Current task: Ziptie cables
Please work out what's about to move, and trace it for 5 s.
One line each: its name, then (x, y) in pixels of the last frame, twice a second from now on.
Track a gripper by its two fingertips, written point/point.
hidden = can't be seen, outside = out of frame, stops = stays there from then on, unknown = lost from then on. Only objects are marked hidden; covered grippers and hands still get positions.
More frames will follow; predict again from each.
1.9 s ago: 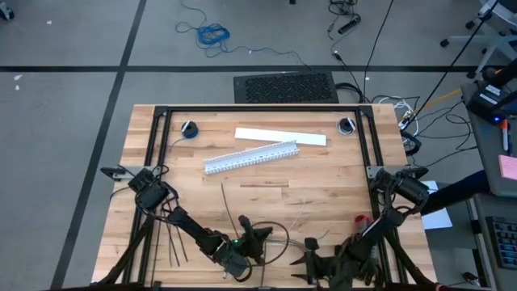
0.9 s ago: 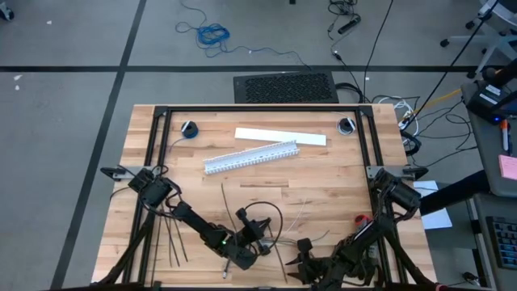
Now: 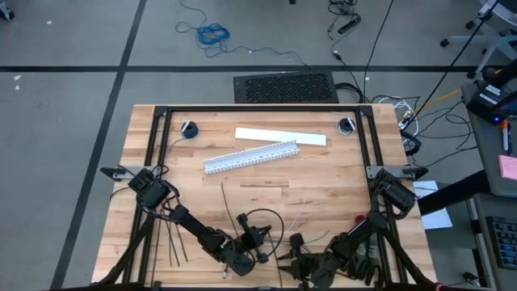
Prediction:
black zip tie: (277, 259) (274, 258) (272, 254) (270, 252) (267, 252) (266, 250) (266, 249) stops
robot's left gripper: (272, 226)/(272, 226) (272, 226)/(272, 226) (272, 225)/(272, 225) (268, 222)/(268, 222) (266, 231)/(266, 231) stops
robot's right gripper: (277, 267)/(276, 260) (273, 264)/(273, 259) (274, 271)/(272, 264) (270, 267)/(270, 267) (265, 266)/(265, 266) (267, 261)/(267, 261) (265, 257)/(265, 257) stops

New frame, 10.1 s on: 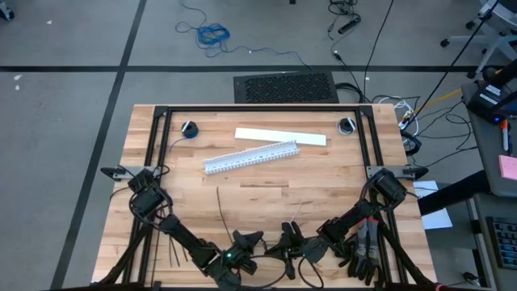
black zip tie: (264, 245) (263, 243) (262, 242) (262, 241) (259, 238) (260, 241) (258, 238) (263, 237) (260, 235) (261, 237) (262, 239)
robot's right gripper: (264, 253)/(264, 253) (262, 253)/(262, 253) (262, 253)/(262, 253) (261, 248)/(261, 248) (259, 245)/(259, 245) (260, 251)/(260, 251) (261, 238)/(261, 238) (264, 246)/(264, 246) (259, 238)/(259, 238) (264, 244)/(263, 242) (273, 257)/(272, 248)

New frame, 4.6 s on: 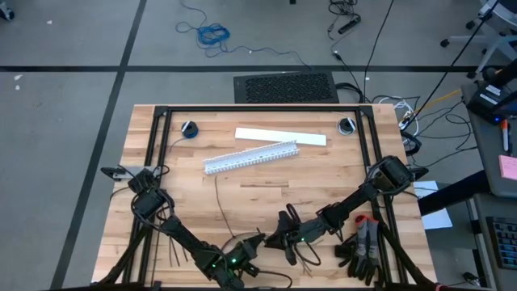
robot's right gripper: (264, 244)/(264, 242) (275, 259)/(274, 250) (272, 258)/(270, 249) (269, 252)/(268, 245) (269, 252)/(268, 246) (267, 248)/(267, 248) (265, 242)/(265, 242) (267, 242)/(267, 242) (267, 240)/(267, 240) (264, 227)/(264, 227) (271, 228)/(271, 228)

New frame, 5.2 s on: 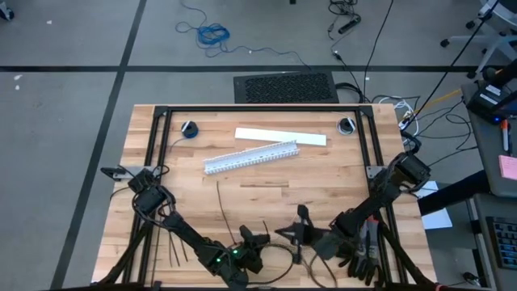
robot's left gripper: (270, 236)/(270, 238) (273, 240)/(273, 242) (273, 241)/(273, 243) (273, 241)/(273, 243) (273, 240)/(272, 242) (272, 239)/(272, 241) (261, 233)/(262, 243) (267, 235)/(273, 245) (267, 222)/(274, 230) stops
robot's right gripper: (274, 230)/(274, 230) (273, 245)/(273, 231) (268, 242)/(267, 236) (267, 235)/(267, 235) (268, 229)/(268, 229) (269, 227)/(269, 227) (271, 229)/(271, 229) (269, 226)/(269, 226) (267, 222)/(267, 222) stops

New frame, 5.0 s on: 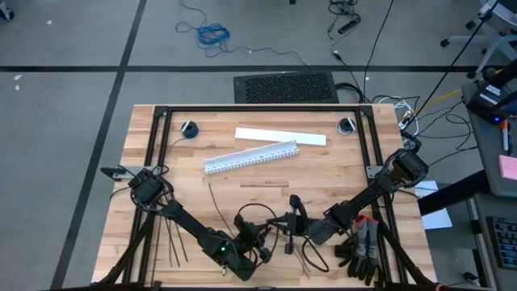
black zip tie: (266, 231) (269, 227) (272, 222) (275, 218) (276, 215) (277, 220) (278, 235) (277, 219) (279, 218) stops
bundle of thin wires: (256, 235) (256, 236) (257, 236) (257, 237) (259, 239) (263, 246) stops
robot's left gripper: (270, 224)/(273, 227) (271, 227)/(271, 228) (269, 232)/(270, 233) (269, 233)/(270, 234) (270, 239)/(270, 240) (273, 247)/(276, 254) (274, 245)/(278, 257) (252, 233)/(258, 244) (257, 239)/(263, 249) (268, 238)/(273, 248) (268, 238)/(273, 248)
robot's right gripper: (266, 220)/(266, 220) (269, 215)/(269, 215) (279, 206)/(279, 206) (284, 193)/(284, 193) (284, 183)/(284, 183) (283, 191)/(285, 187) (293, 193)/(297, 185) (283, 252)/(284, 250) (267, 242)/(267, 242) (271, 238)/(271, 238) (272, 235)/(272, 235)

